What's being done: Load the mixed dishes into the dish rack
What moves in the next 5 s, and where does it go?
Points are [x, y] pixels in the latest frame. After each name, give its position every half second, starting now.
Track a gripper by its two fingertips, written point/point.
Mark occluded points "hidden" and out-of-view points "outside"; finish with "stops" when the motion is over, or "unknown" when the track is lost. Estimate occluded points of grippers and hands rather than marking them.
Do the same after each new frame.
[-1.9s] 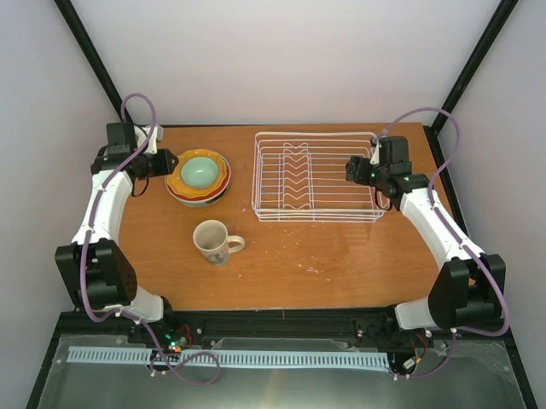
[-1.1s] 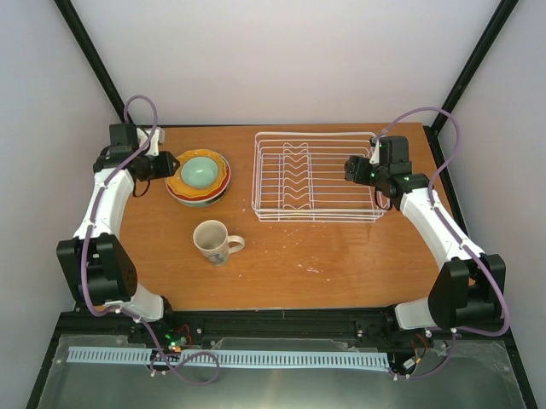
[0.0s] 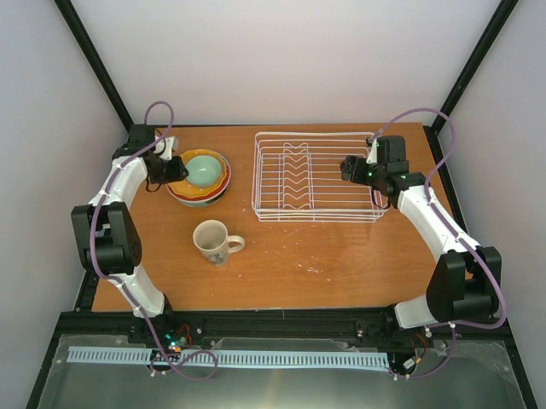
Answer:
green floral bowl: [203, 171] [203, 171] [207, 170] [213, 163] [237, 150] [263, 154] [271, 159] [274, 162] [273, 162] stops
robot's left gripper: [181, 175]/[188, 174] [182, 175]/[190, 173] [192, 172]/[195, 172] [196, 168]/[198, 167] [224, 142]/[225, 142] [261, 150]/[261, 151] [266, 154]/[265, 154] [270, 158]/[269, 158] [271, 157]/[270, 158] [273, 153]/[272, 153] [272, 153]/[272, 153]
robot's right gripper: [341, 165]/[366, 170] [341, 165]/[365, 170] [341, 165]/[365, 170] [339, 164]/[364, 169] [321, 158]/[339, 161] [307, 163]/[304, 171] [295, 164]/[288, 173] [290, 162]/[282, 171] stops

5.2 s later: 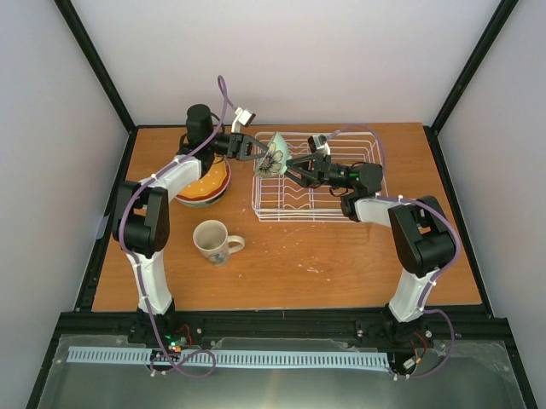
green floral bowl: [273, 157] [273, 156] [276, 155] [282, 156] [288, 157] [303, 154] [322, 150] [345, 149] [338, 168] [341, 170] [343, 173]
robot's left gripper: [272, 153]/[272, 153] [272, 154]/[272, 154] [275, 151]/[273, 150] [276, 150]/[275, 150] [277, 148]/[276, 147] [275, 138]/[275, 138] [244, 123]/[247, 123] [225, 113]/[230, 113] [224, 129]/[229, 129] [222, 132]/[227, 133] [222, 134]/[227, 134]
robot's right gripper: [286, 164]/[281, 170] [286, 164]/[281, 170] [286, 163]/[281, 170] [297, 161]/[292, 168] [300, 164]/[296, 171] [310, 157]/[311, 161] [328, 162]/[341, 165] [349, 146]/[367, 147] [334, 169]/[352, 168] [335, 168]/[351, 168] [338, 166]/[354, 167]

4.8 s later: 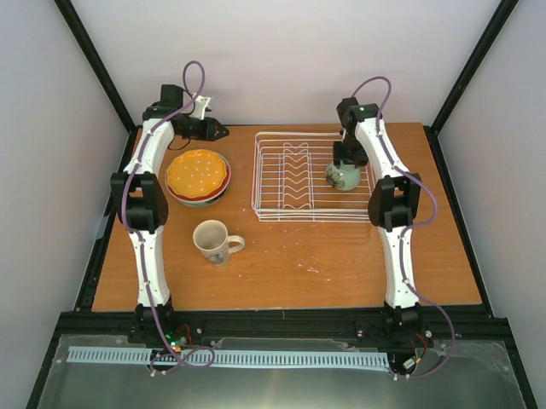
green floral bowl: [344, 175] [342, 171] [343, 170] [343, 167] stops
robot's left gripper: [222, 133]/[227, 133] [222, 134]/[227, 134] [220, 134]/[227, 134] [218, 128]/[225, 128] [215, 122]/[222, 123] [211, 155]/[220, 157] [211, 185]/[220, 187] [207, 175]/[217, 177] [197, 167]/[207, 170] [200, 164]/[210, 166] [202, 161]/[212, 164]
robot's right gripper: [338, 168]/[354, 168] [336, 164]/[352, 164] [337, 162]/[352, 162] [333, 164]/[354, 164] [337, 162]/[360, 162] [346, 147]/[372, 147] [327, 172]/[351, 170] [262, 250]/[278, 231] [259, 254]/[272, 233] [240, 261]/[248, 239] [228, 252]/[234, 232]

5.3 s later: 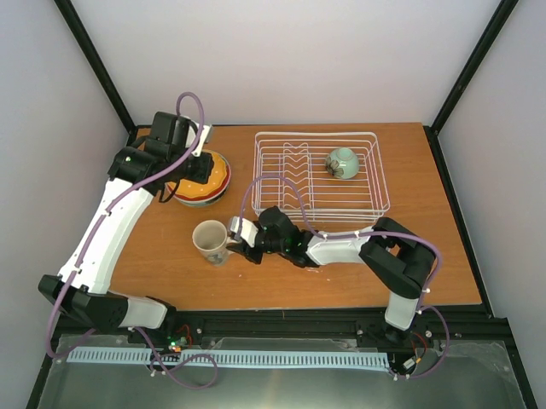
cream illustrated mug: [213, 243] [214, 242] [228, 227] [241, 193] [260, 136] [259, 119] [250, 116] [251, 115] [261, 108] [265, 106] [261, 112]
robot's left gripper: [202, 162]/[213, 165] [204, 162]/[214, 165] [202, 158]/[210, 161] [198, 151]/[207, 156] [188, 140]/[201, 146] [220, 160]/[230, 166] [235, 155]/[241, 162] [244, 143]/[249, 152] [215, 143]/[226, 152] [215, 137]/[235, 148] [217, 131]/[240, 155]
robot's right gripper: [228, 247]/[230, 238] [229, 244]/[231, 240] [244, 229]/[246, 225] [250, 201]/[252, 199] [282, 148]/[281, 150] [283, 125]/[281, 126] [269, 134]/[268, 134] [269, 130]/[267, 129] [286, 119]/[285, 119] [284, 121]/[282, 121] [281, 126]/[279, 126]

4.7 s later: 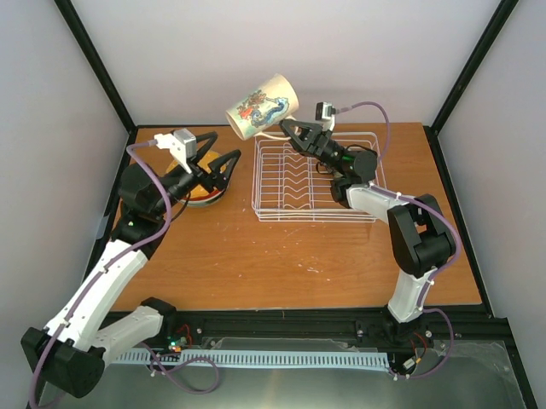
cream illustrated mug: [263, 108] [259, 115] [258, 118] [257, 121] [256, 122] [254, 122] [252, 122] [252, 120] [254, 118] [257, 117] [260, 116]
robot's left gripper: [217, 134]/[240, 151] [211, 129]/[233, 152] [217, 132]/[223, 155] [217, 134]/[219, 159] [213, 130]/[220, 151] [226, 132]/[232, 150] [232, 132]/[236, 151] [233, 130]/[236, 144] [234, 129]/[236, 143] [234, 127]/[239, 139] [232, 114]/[242, 123]
robot's right gripper: [283, 123]/[281, 124] [281, 128]/[279, 129] [284, 131]/[282, 131] [280, 134]/[277, 134] [278, 135]/[275, 134] [278, 135]/[276, 134] [275, 137]/[273, 135] [275, 135]/[273, 134] [275, 135]/[273, 133] [276, 137]/[272, 134] [282, 143]/[279, 140]

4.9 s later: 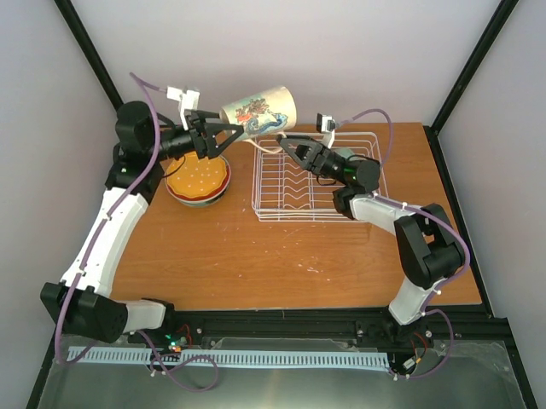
cream illustrated mug: [260, 115] [262, 120] [286, 128] [303, 135] [317, 143] [330, 154] [337, 166] [338, 173] [333, 185] [339, 191] [346, 192]
robot's left gripper: [232, 118]/[242, 128] [234, 116]/[245, 124] [264, 123]/[275, 128] [283, 119]/[297, 125] [298, 128]/[314, 136] [310, 140]/[327, 149] [318, 153]/[335, 162] [318, 158]/[335, 167] [316, 172]/[334, 181] [324, 176]/[342, 188] [333, 179]/[352, 193]
robot's right gripper: [281, 142]/[278, 138] [285, 142]/[284, 138] [299, 142]/[302, 139] [311, 152]/[317, 149] [324, 162]/[332, 161] [333, 174]/[342, 175] [338, 188]/[349, 188] [340, 193]/[351, 194] [350, 186]/[362, 187] [361, 178]/[374, 179] [362, 176]/[375, 177]

